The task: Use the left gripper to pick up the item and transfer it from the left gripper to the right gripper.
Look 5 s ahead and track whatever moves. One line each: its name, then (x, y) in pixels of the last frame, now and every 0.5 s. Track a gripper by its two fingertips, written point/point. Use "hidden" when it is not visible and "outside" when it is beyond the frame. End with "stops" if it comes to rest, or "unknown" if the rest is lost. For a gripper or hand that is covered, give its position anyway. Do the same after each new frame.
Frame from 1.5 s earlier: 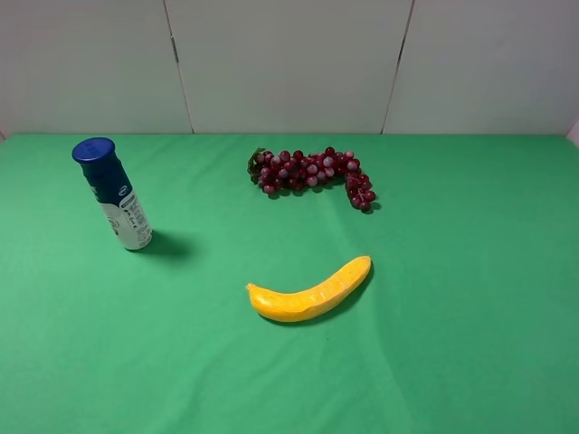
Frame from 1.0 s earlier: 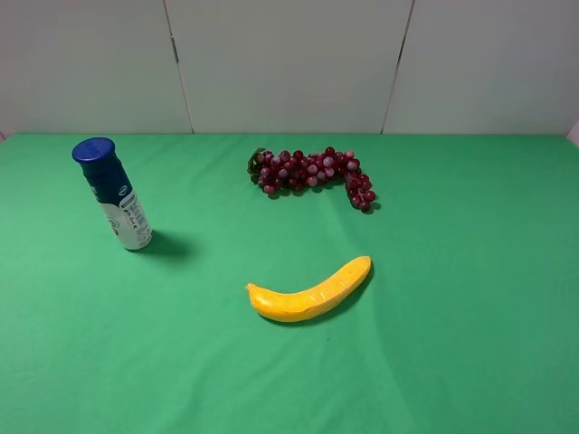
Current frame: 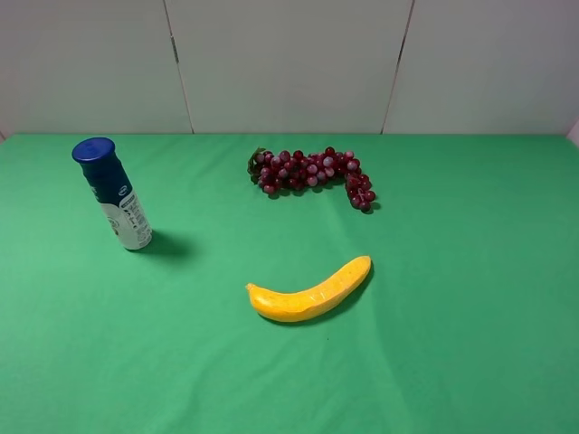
blue and white bottle: (114, 194) (114, 194) (114, 194) (114, 194) (114, 194) (114, 194) (114, 194) (114, 194) (114, 194) (114, 194) (122, 179)
left gripper: outside outside outside outside outside outside (55, 171)/(131, 178) (69, 180)/(139, 191) (83, 189)/(132, 197) (89, 192)/(125, 198) (95, 177)/(133, 180)

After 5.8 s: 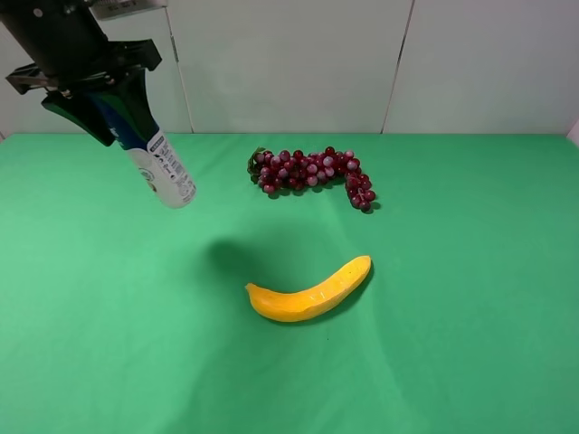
blue and white bottle: (143, 142) (212, 165) (284, 186) (324, 176) (326, 162) (339, 137) (352, 115) (366, 107) (369, 105) (368, 106) (375, 109)
left gripper: (110, 142)/(152, 137) (179, 159)/(220, 161) (249, 181)/(293, 191) (288, 174)/(333, 182) (288, 159)/(333, 165) (297, 139)/(341, 138) (308, 123)/(353, 115) (327, 119)/(374, 104) (330, 119)/(378, 104) (330, 120)/(376, 105) (328, 115)/(383, 96)
right gripper: outside outside outside (561, 172)/(577, 128) (489, 173)/(569, 128) (415, 172)/(487, 121) (350, 169)/(414, 117) (340, 171)/(404, 120) (343, 160)/(393, 122) (346, 158)/(389, 124) (349, 159)/(389, 128)

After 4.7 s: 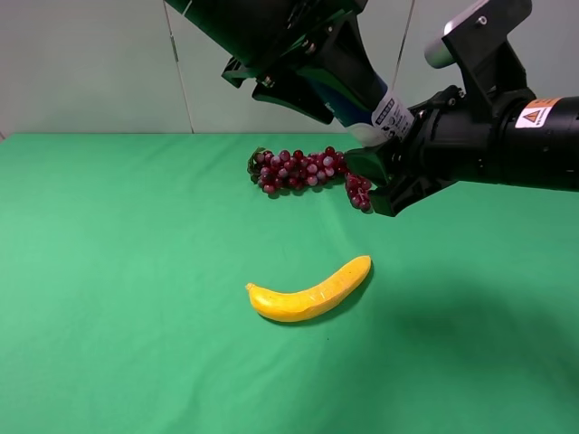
blue and white bottle: (367, 107) (381, 110) stops
left gripper: (329, 120)/(375, 106) (327, 112)/(389, 88) (325, 112)/(392, 86) (300, 73)/(369, 49) (226, 48)/(288, 27) (113, 33)/(160, 17) (0, 18)/(33, 7) outside outside outside outside

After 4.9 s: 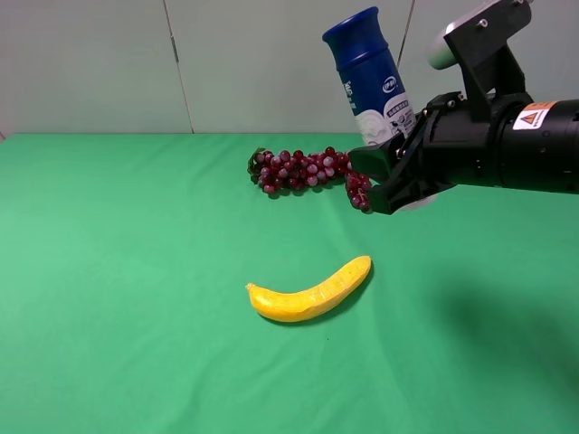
blue and white bottle: (382, 110) (381, 127) (438, 150) (459, 193) (443, 237) (437, 250) (435, 256) (434, 260) (432, 265) stops
right gripper: (351, 159)/(389, 129) (350, 175)/(389, 145) (404, 189)/(440, 165) (427, 225)/(459, 204) (417, 265)/(450, 245) (415, 278)/(448, 259) (414, 283)/(448, 265) (412, 284)/(453, 261) (405, 285)/(461, 253) outside outside

